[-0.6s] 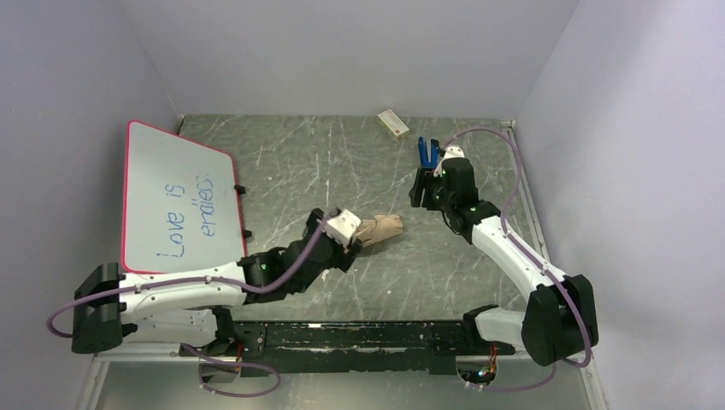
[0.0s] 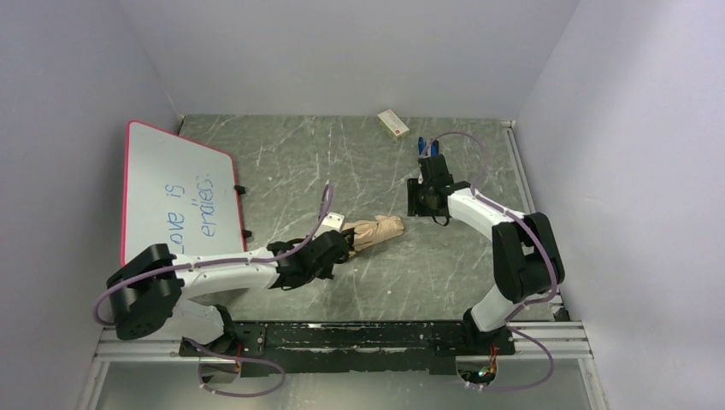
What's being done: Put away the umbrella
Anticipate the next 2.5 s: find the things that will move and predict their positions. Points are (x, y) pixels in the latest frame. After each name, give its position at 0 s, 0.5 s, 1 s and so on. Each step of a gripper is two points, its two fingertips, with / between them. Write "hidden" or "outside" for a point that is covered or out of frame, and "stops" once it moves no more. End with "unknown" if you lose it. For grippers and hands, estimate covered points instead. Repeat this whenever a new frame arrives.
robot's left gripper: (327, 262)/(328, 262) (333, 257)/(333, 257) (336, 247)/(336, 247) (317, 216)/(334, 222) (263, 190)/(299, 196) (232, 209)/(270, 208)
robot's right gripper: (410, 212)/(424, 212) (405, 223)/(411, 222) (397, 229)/(401, 228) (409, 197)/(428, 196) (430, 180)/(466, 183) (438, 198)/(473, 204)

